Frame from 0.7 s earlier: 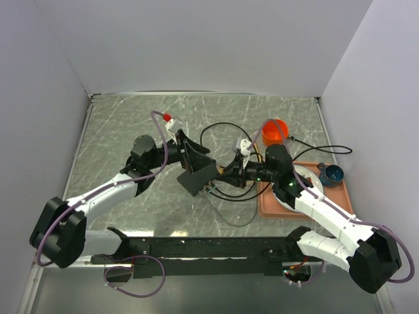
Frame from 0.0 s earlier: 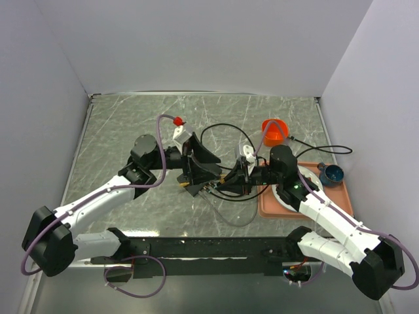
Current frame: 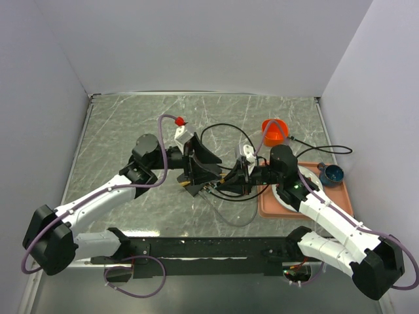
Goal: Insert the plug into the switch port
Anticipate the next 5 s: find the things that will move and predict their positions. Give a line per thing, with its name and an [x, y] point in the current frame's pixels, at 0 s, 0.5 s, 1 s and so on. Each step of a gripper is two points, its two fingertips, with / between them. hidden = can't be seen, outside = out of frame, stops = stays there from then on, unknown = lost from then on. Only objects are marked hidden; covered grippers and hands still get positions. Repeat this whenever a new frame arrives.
yellow network cable: [206, 179] [210, 174] [209, 169] [208, 168] [210, 168] [211, 169] [247, 150] [288, 131] [272, 150] [255, 169] [241, 177]
robot's left gripper: [221, 161]/[221, 176] [227, 173]/[227, 175] [225, 148]/[226, 148] [220, 144]/[220, 144] [219, 142]/[220, 142] [219, 142]/[219, 142] [196, 141]/[215, 139] [176, 143]/[196, 139] [176, 152]/[196, 150] [189, 159]/[205, 158] [194, 161]/[209, 161]
robot's right gripper: [216, 187]/[216, 186] [217, 187]/[217, 185] [220, 170]/[230, 156] [219, 161]/[230, 151] [217, 158]/[223, 152] [218, 151]/[218, 151] [248, 134]/[248, 134] [277, 118]/[277, 118] [237, 169]/[237, 169] [223, 187]/[223, 187] [221, 186]/[221, 186]

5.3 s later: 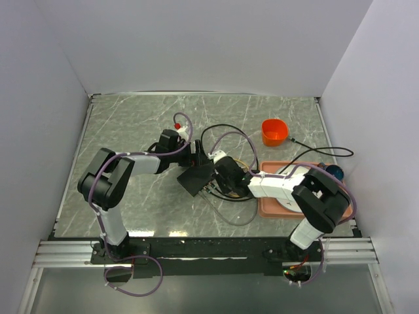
robot's left gripper: [196, 162]/[210, 162] [197, 162]/[210, 162] [199, 162]/[210, 162] [199, 161]/[208, 161] [202, 159]/[209, 160] [206, 159]/[211, 160] [206, 159]/[211, 160] [205, 158]/[213, 159] [195, 156]/[211, 156] [173, 140]/[192, 138] [155, 141]/[175, 139]
robot's right gripper: [222, 185]/[222, 185] [222, 183]/[222, 183] [222, 182]/[222, 182] [221, 180]/[221, 180] [222, 178]/[222, 178] [224, 177]/[224, 177] [224, 176]/[224, 176] [223, 177]/[224, 176] [214, 174]/[221, 170] [212, 168]/[231, 157] [230, 165]/[250, 155]

